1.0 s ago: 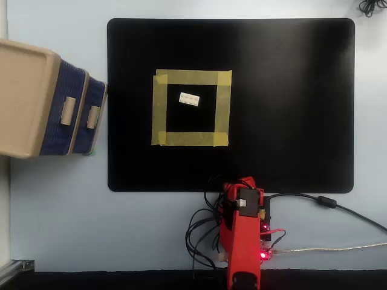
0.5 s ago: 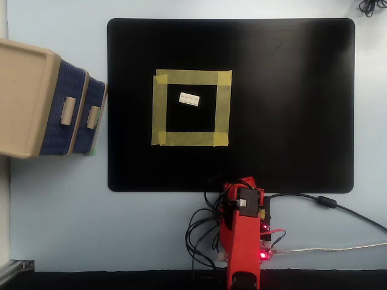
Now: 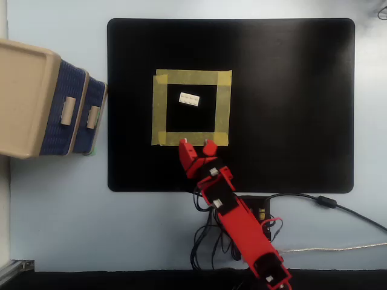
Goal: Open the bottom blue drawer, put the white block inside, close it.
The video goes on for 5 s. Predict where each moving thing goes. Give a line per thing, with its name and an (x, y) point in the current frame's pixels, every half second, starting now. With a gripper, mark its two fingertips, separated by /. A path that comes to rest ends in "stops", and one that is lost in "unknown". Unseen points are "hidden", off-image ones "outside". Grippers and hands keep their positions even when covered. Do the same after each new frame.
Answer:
bottom blue drawer: (70, 112) (70, 112) (70, 112) (87, 117) (105, 122) (109, 123) stops
red robot gripper: (183, 140)/(207, 141) (110, 115)/(115, 115) (92, 113)/(98, 115) (109, 120)/(113, 122) (133, 128)/(137, 129) (162, 129)/(183, 125) (179, 114)/(193, 104) (186, 107)/(192, 93) (187, 103)/(190, 92) (187, 98)/(190, 88) (166, 101)/(169, 91)

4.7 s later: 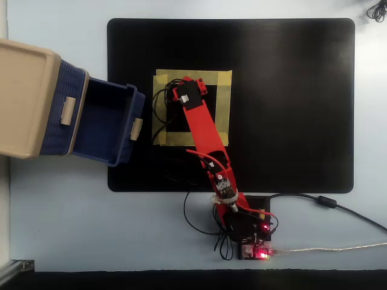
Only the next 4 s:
bottom blue drawer: (109, 123) (109, 123) (109, 123) (109, 123) (91, 118) (77, 114) (70, 112) stops
red robot gripper: (187, 96)/(190, 86) (152, 105)/(155, 94) (118, 114)/(121, 103) (83, 123)/(86, 111) (94, 120)/(99, 116) (107, 118)/(113, 119) (163, 142)/(170, 143) (234, 184)/(242, 183) (236, 190)/(243, 189)

